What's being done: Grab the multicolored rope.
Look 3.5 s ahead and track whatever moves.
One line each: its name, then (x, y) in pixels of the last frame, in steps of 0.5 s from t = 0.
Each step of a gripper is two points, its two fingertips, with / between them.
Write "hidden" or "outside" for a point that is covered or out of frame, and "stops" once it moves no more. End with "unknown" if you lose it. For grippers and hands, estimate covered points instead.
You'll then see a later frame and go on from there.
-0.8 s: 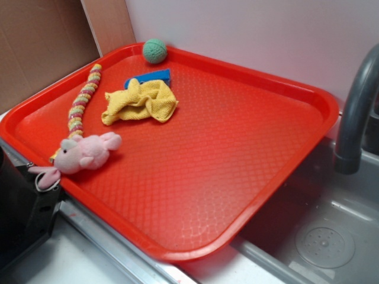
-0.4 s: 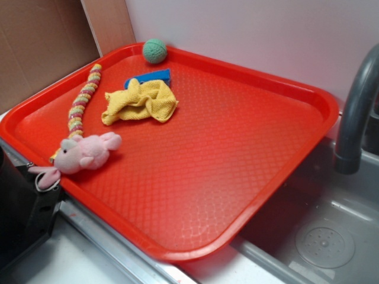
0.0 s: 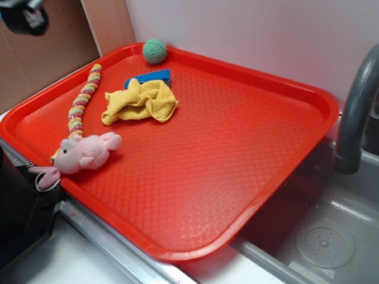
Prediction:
multicolored twisted rope: (78, 111) (78, 111) (78, 111) (78, 111) (77, 112) (62, 99) (94, 49) (130, 2)
black robot gripper: (0, 31)/(26, 26) (31, 56)/(69, 51) (36, 86)/(79, 80) (42, 114)/(86, 109) (59, 115)/(87, 113) (52, 88)/(74, 87) outside outside

